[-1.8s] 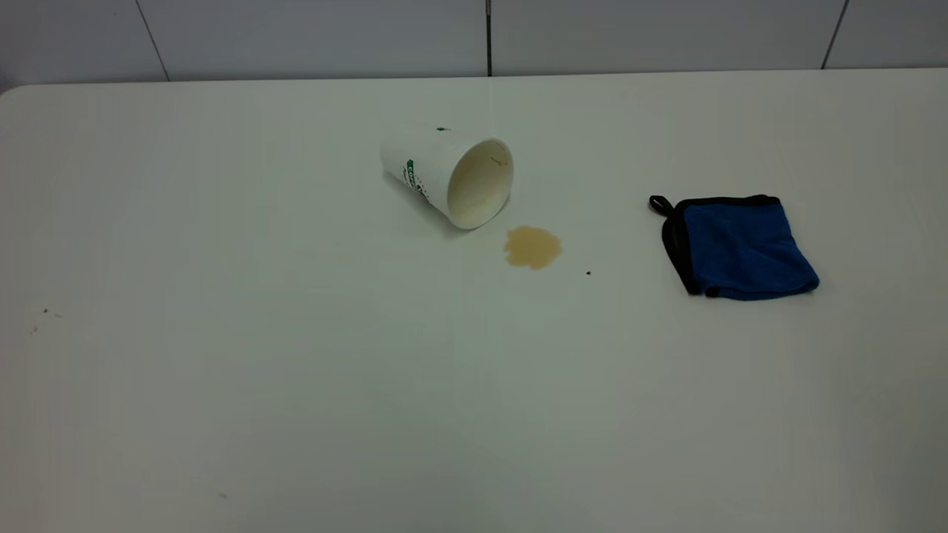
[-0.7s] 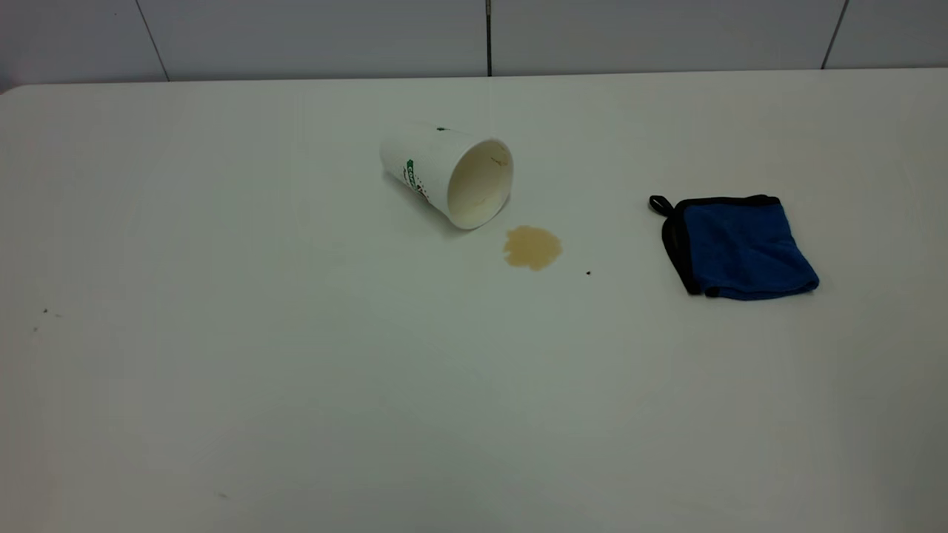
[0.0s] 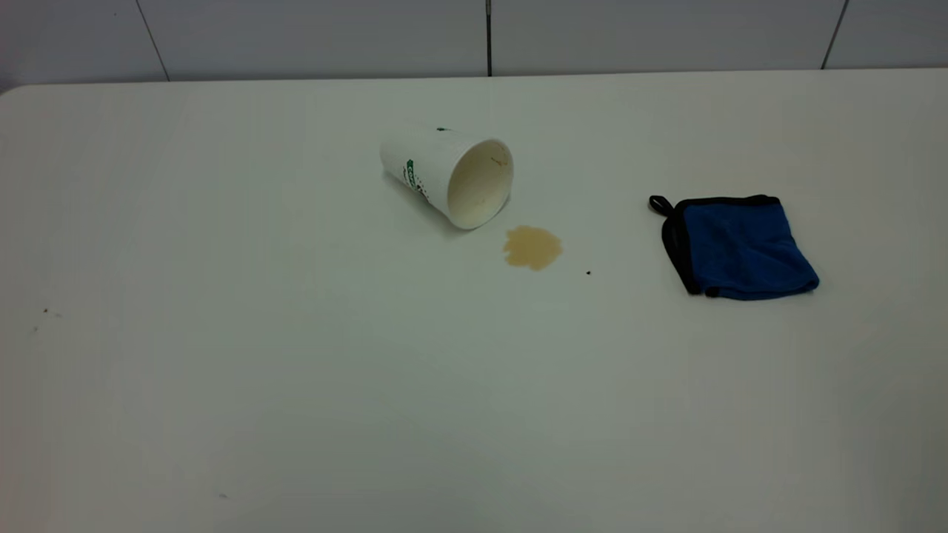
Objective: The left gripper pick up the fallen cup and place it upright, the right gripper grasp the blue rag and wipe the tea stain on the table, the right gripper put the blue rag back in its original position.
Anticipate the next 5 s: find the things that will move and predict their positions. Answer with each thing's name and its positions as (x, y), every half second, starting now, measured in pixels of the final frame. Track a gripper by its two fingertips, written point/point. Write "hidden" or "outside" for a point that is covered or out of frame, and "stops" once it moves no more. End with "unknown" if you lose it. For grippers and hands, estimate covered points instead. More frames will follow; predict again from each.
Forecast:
white paper cup: (447, 178) (447, 178) (447, 178) (447, 178) (447, 178) (447, 177) (436, 160) (425, 144) (419, 146) (413, 149) (410, 166)
robot's left gripper: outside outside (5, 14)/(88, 32) (331, 70)/(383, 102) (438, 106)/(481, 146) (446, 114)/(487, 154) (435, 118)/(472, 159) (410, 101)/(412, 102) (356, 93)/(356, 93) (383, 119)/(383, 119) (375, 145)/(376, 145)

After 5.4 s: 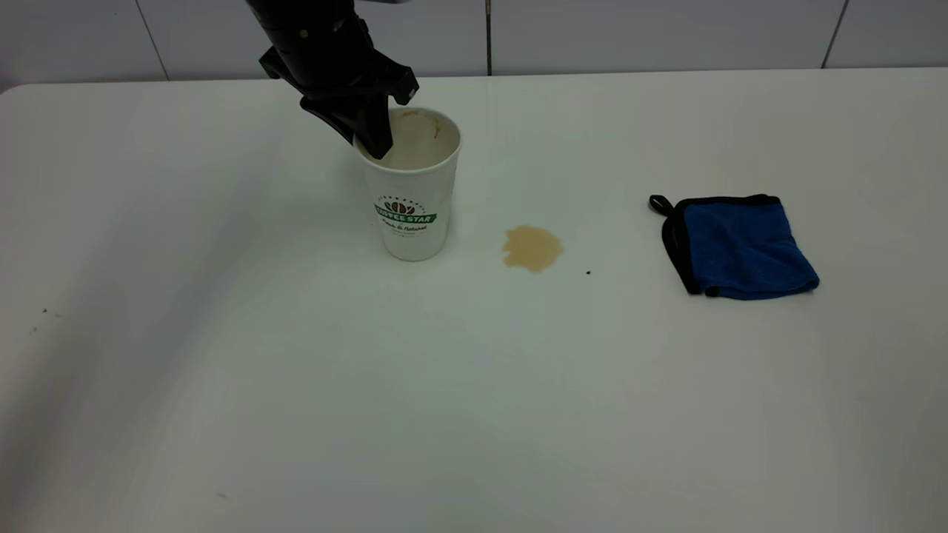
robot's left gripper: (374, 146)/(382, 148) (359, 118)/(395, 127) outside outside outside outside outside outside outside stops

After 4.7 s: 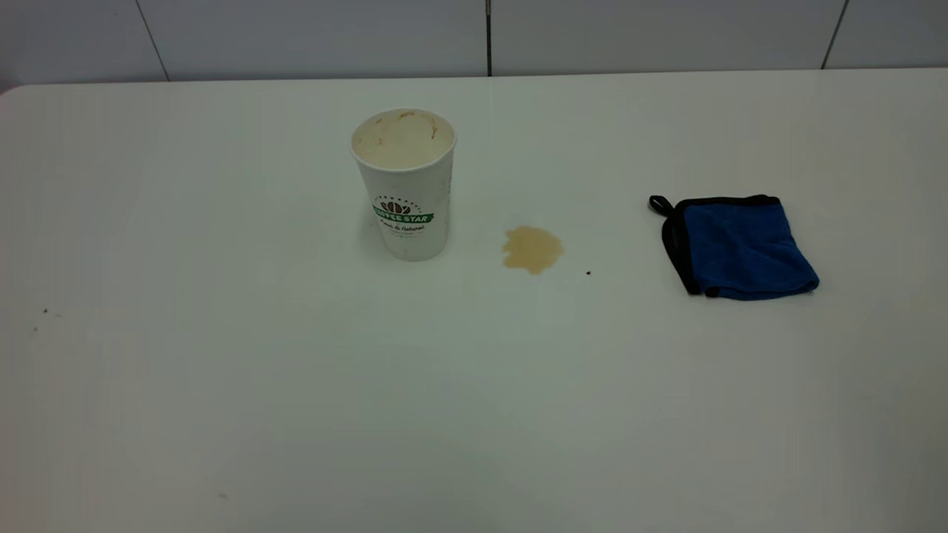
blue rag with black trim: (736, 247) (736, 247) (736, 247) (736, 247) (730, 246) (721, 244) (712, 242) (589, 236) (538, 279) (677, 270) (750, 258)
robot's right gripper: outside outside outside outside (814, 166)/(881, 162) (739, 208)/(791, 203) (710, 231)/(740, 226) (583, 214)/(588, 212) (521, 271)/(525, 269) (642, 278)/(647, 276) (765, 235)/(774, 234)

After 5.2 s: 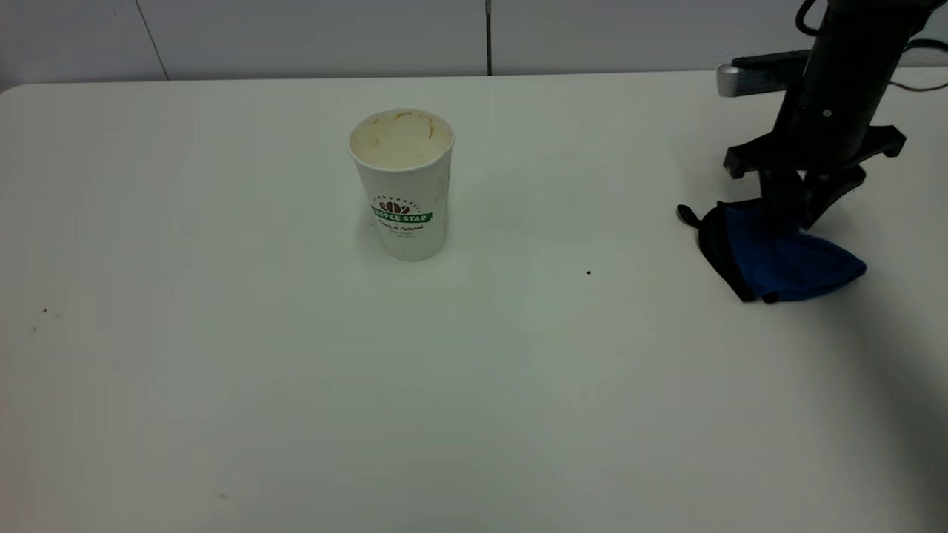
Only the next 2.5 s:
robot's right gripper: (766, 217)/(797, 212) outside outside outside outside outside

